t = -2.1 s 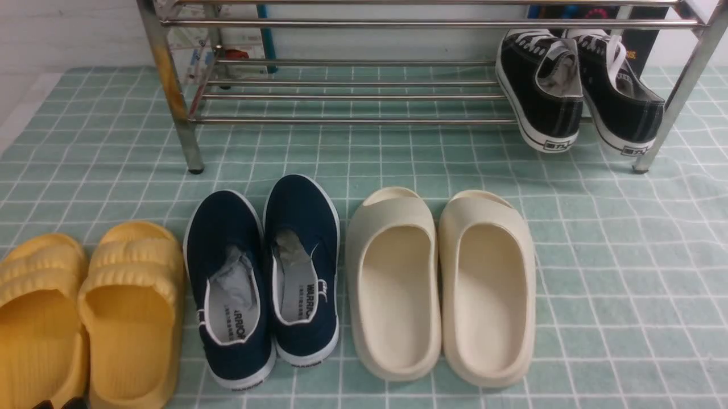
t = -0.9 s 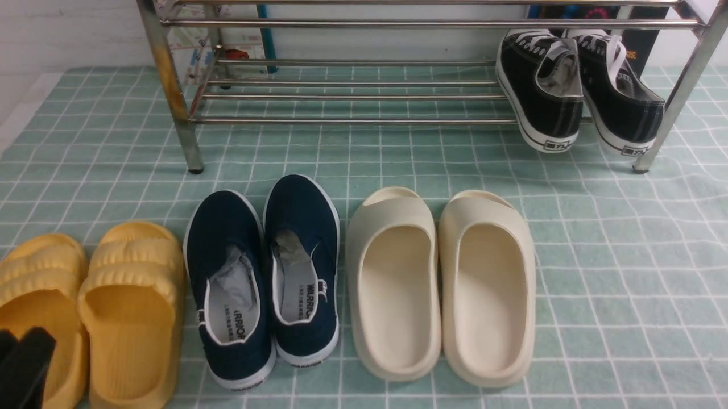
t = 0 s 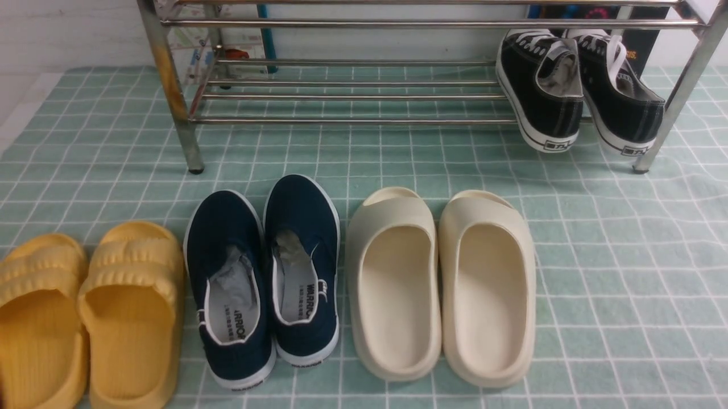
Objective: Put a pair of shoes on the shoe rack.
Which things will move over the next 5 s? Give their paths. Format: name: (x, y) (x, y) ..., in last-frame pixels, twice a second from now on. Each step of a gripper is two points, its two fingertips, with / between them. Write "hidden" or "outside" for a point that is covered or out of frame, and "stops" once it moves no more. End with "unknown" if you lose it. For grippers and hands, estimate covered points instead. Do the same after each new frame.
navy slip-on shoe: (230, 290) (230, 290) (230, 290) (239, 261) (262, 189) (280, 122) (287, 82) (291, 73) (292, 80) stops
robot's left gripper: outside (226, 271)/(226, 271) (186, 292)/(219, 287) (201, 296)/(203, 296) (225, 135)/(227, 135) (259, 118)/(261, 118) (272, 101)/(273, 101) (274, 86)/(276, 86) (272, 75)/(293, 70) (241, 78)/(265, 75) (263, 206)/(281, 204)

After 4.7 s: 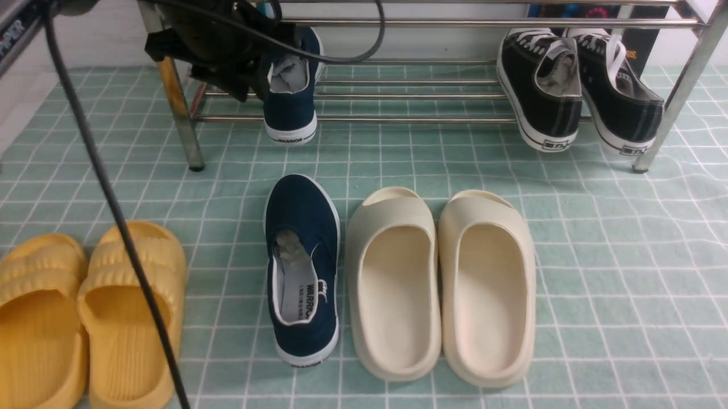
navy slip-on shoe: (303, 270) (303, 270) (303, 270) (295, 221) (352, 143) (366, 105) (366, 78) (365, 85) stops
robot's left gripper: (257, 90)/(276, 89) (276, 266)/(300, 262) (260, 274)/(287, 270) (257, 240)/(258, 240) (345, 123)/(346, 123) (357, 79)/(358, 79) (353, 70)/(354, 70) (344, 69)/(367, 59) (340, 80)/(354, 77) (289, 29)/(289, 29) (118, 75)/(118, 75)

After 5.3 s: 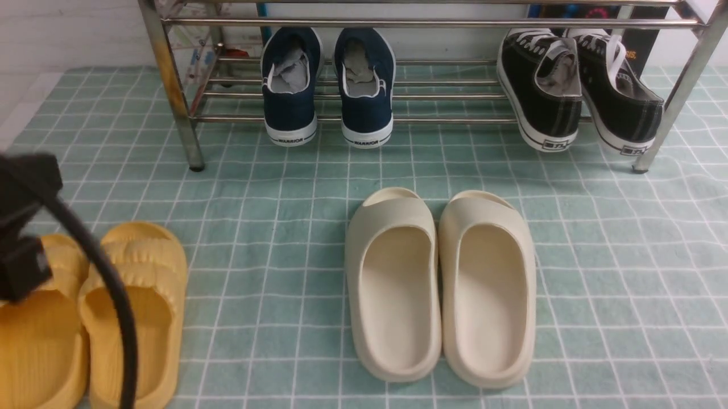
robot's left gripper: (52, 173)/(52, 173) (120, 353)/(120, 353) (15, 320)/(15, 320) outside stops

